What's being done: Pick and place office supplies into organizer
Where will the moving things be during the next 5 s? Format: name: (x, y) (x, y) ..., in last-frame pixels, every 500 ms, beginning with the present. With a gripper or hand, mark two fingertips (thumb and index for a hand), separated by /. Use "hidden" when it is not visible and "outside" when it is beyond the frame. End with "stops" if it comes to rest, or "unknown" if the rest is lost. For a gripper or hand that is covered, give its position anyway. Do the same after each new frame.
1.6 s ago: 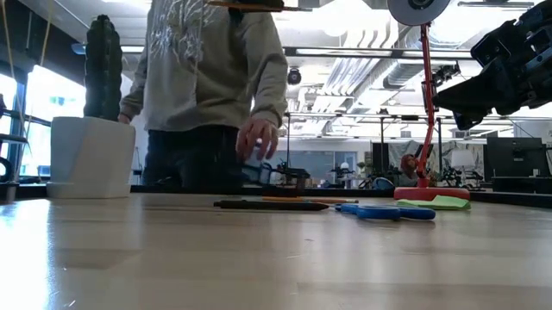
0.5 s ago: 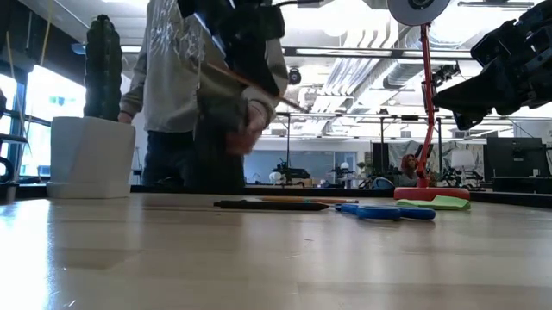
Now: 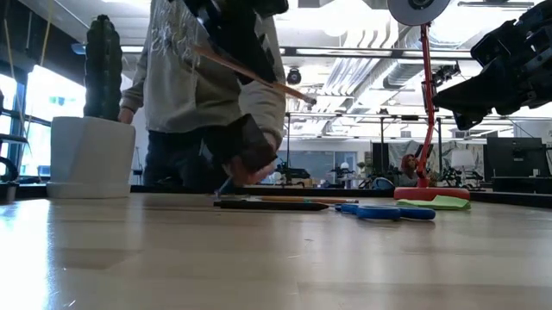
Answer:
orange pencil: (254, 75) (252, 101) (240, 142) (206, 219) (206, 219) (206, 219) (206, 219) (207, 218) (211, 213) (210, 212) (216, 211)
black mesh organizer: (240, 152) (273, 165) (294, 174) (282, 176) stops
blue eraser: (224, 187) (228, 192) (230, 196) (230, 196) (230, 196) (244, 198) (259, 199) (257, 199) (251, 199) stops
small shiny clip: hidden hidden (211, 198) (211, 198) (211, 198) (205, 198) (191, 199) (179, 200) stops
hand on the left: (129, 136)/(122, 146) (129, 137)/(122, 147) (129, 138)/(122, 149) (130, 140)/(123, 151) (130, 139)/(123, 150) (140, 141)/(132, 150) (151, 143)/(142, 150) (150, 141)/(142, 148) (151, 143)/(142, 149) stops
hand on the right: (235, 162)/(241, 182) (265, 163)/(276, 175) (284, 165)/(298, 170) (271, 169)/(282, 173) (231, 186)/(243, 188) (198, 196)/(229, 197) (176, 195)/(234, 198) (178, 192)/(236, 198) (237, 193)/(260, 200) (264, 197)/(289, 193) (251, 190)/(281, 185)
robot's left gripper: (274, 72)/(273, 71) (254, 88)/(253, 86) (284, 119)/(283, 118) (287, 120)/(282, 115) (272, 104)/(251, 87) (227, 120)/(204, 110) (235, 181)/(219, 181) (225, 197)/(207, 198) (238, 174)/(224, 175) (258, 179)/(251, 178) (245, 202)/(234, 204)

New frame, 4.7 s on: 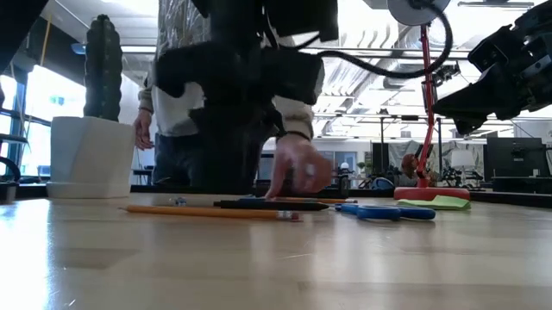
orange pencil: (210, 212) (218, 210) (227, 208) (236, 207) (236, 207) (236, 207) (236, 205) (240, 200) (244, 195) (266, 120) (281, 53)
orange pencil: (307, 200) (314, 200) (321, 200) (329, 200) (331, 200) (336, 200) stops
blue eraser: (251, 200) (251, 200) (251, 200) (251, 200) (251, 200) (251, 200) (251, 200) (250, 200) (249, 200) (212, 200) (212, 200)
hand on the left: (153, 145)/(144, 151) (149, 147)/(140, 152) (145, 149)/(135, 154) (141, 152)/(131, 155) (149, 147)/(139, 152) (152, 145)/(143, 150) (152, 146)/(142, 151) (154, 148)/(144, 153) (156, 150)/(147, 155) (155, 153)/(147, 159) (144, 151)/(138, 160)
hand on the right: (268, 198)/(299, 189) (243, 187)/(271, 183) (217, 175)/(244, 176) (191, 164)/(216, 170) (246, 179)/(276, 189) (278, 188)/(304, 194) (266, 183)/(295, 187) (235, 187)/(264, 191) (205, 190)/(233, 195) (178, 164)/(186, 175) (197, 147)/(198, 159)
robot's left gripper: (249, 180)/(239, 179) (248, 202)/(237, 204) (268, 178)/(261, 179) (274, 178)/(269, 179) (273, 193)/(268, 195) (268, 202)/(264, 203) (266, 204)/(266, 204) (266, 204)/(264, 204) (282, 184)/(281, 184) (305, 107)/(305, 106) outside

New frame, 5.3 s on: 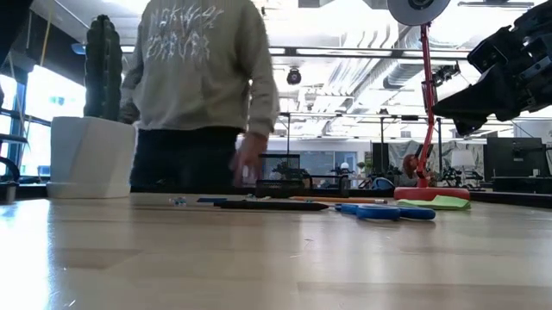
orange pencil: hidden hidden hidden hidden hidden (252, 34) (245, 110) (240, 186) (243, 208) stops
hand on the left: (131, 143)/(124, 152) (132, 146)/(125, 155) (133, 148)/(126, 158) (179, 164)/(172, 171) (201, 174)/(194, 179) (188, 175)/(182, 180) (175, 176)/(167, 182) (186, 176)/(178, 183) (213, 177)/(205, 184) (222, 176)/(215, 184) (210, 175)/(204, 183)
hand on the right: (234, 168)/(237, 184) (230, 171)/(234, 185) (226, 175)/(230, 185) (264, 174)/(269, 182) (283, 174)/(289, 181) (276, 175)/(282, 181) (258, 173)/(263, 181) (258, 172)/(263, 181) (284, 173)/(290, 182) (314, 176)/(319, 185) (299, 172)/(305, 180)
robot's left gripper: outside outside outside outside outside outside (300, 82)/(300, 80) (278, 152)/(276, 148) outside outside (135, 50)/(127, 41)

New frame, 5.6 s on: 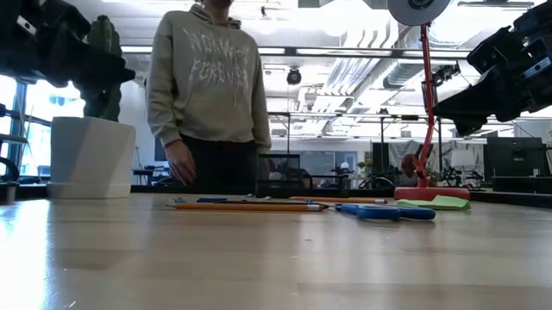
hand on the left: (195, 177)/(190, 184) (190, 177)/(183, 183) (210, 177)/(203, 183) (243, 174)/(236, 180) (238, 174)/(231, 181) (213, 169)/(206, 176) (208, 97)/(207, 100) (223, 21)/(229, 19) (225, 63)/(228, 66) (227, 106)/(226, 114) (198, 175)/(189, 183)
hand on the right: (260, 172)/(264, 181) (269, 173)/(274, 181) (288, 176)/(293, 183) (313, 179)/(318, 186) (319, 177)/(324, 186) (307, 174)/(314, 183) (299, 172)/(304, 179) (300, 170)/(306, 176) (298, 172)/(304, 178) (296, 173)/(302, 180) (301, 174)/(306, 182)
robot's left gripper: (131, 68)/(123, 59) (126, 68)/(116, 59) (126, 75)/(116, 67) (127, 75)/(116, 67) (119, 70)/(117, 69) stops

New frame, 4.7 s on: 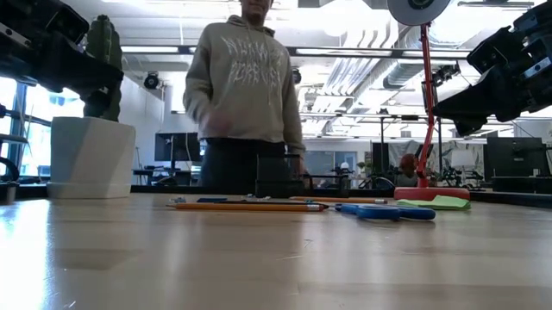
black pen: (271, 205) (271, 205) (271, 205) (271, 205) (277, 205) (260, 119) (260, 41) (268, 26) (273, 26) (277, 30) (278, 32)
hand on the left: (228, 123)/(226, 133) (204, 169)/(196, 177) (228, 163)/(224, 171) (241, 134)/(242, 146) (243, 201)/(224, 201) (250, 116)/(246, 121) (260, 39)/(265, 42) (268, 27)/(273, 24) (276, 30)/(281, 25) (278, 35)/(284, 30) (276, 36)/(282, 32)
hand on the right: (296, 174)/(301, 181) (306, 173)/(312, 181) (316, 170)/(322, 178) (273, 152)/(279, 161) (251, 146)/(256, 152) (262, 110)/(271, 120) (273, 44)/(284, 52) (279, 20)/(289, 26) (283, 20)/(293, 26) (286, 23)/(295, 30) (286, 25)/(296, 32)
second person's hand: outside outside outside outside (105, 66)/(121, 77) (117, 76)/(115, 84) (123, 76)/(110, 86) (125, 75)/(111, 84) (128, 77)/(112, 84) (119, 76)/(110, 87) outside

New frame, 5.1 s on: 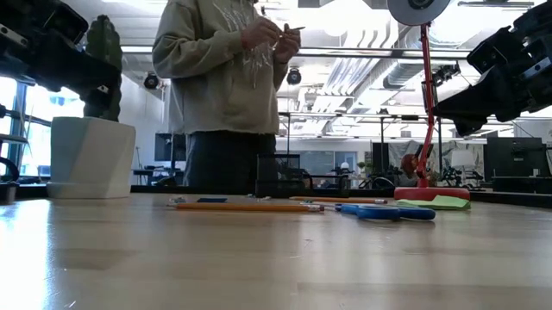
black pen: (279, 33) (283, 39) (286, 49) (291, 59) (300, 77) (298, 85) (221, 132) (139, 169) (86, 202) (77, 202) (69, 202)
hand on the left: (276, 36)/(282, 33) (279, 41)/(285, 39) (283, 50)/(289, 49) (292, 57)/(298, 58) (307, 73)/(311, 77) (297, 81)/(297, 88) (221, 124)/(217, 134) (156, 147)/(138, 156) (198, 142)/(197, 173) (240, 152)/(248, 153) (251, 157)/(267, 144)
hand on the right: (286, 25)/(296, 32) (292, 31)/(300, 39) (292, 40)/(302, 47) (300, 55)/(308, 59) (311, 75)/(317, 79) (303, 143)/(309, 149) (276, 161)/(283, 168) (248, 154)/(254, 161) (242, 152)/(248, 159) outside outside

